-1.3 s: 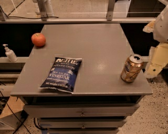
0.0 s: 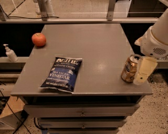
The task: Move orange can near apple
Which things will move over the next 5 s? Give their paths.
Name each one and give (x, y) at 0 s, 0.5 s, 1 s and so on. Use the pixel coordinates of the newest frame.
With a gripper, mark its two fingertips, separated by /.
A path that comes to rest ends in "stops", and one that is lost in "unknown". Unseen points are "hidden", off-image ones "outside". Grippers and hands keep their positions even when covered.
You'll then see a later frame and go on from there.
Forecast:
orange soda can: (132, 69) (132, 68) (127, 63) (118, 57) (109, 51) (99, 46) (85, 42) (70, 39) (59, 37) (53, 39) (50, 43)
robot gripper: (137, 83)/(136, 43) (132, 77)/(130, 57) (125, 71)/(124, 57) (117, 64)/(116, 50) (107, 58)/(107, 45) (98, 53)/(97, 40) (85, 49)/(84, 37) (70, 45)/(69, 34) (59, 43)/(58, 33) (52, 46)/(52, 35) (48, 48)/(49, 38)

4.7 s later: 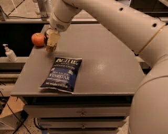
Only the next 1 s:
orange soda can: (51, 40) (48, 43) (41, 43)
robot gripper: (49, 46)/(50, 36) (48, 50)/(49, 37) (48, 54)/(50, 33)

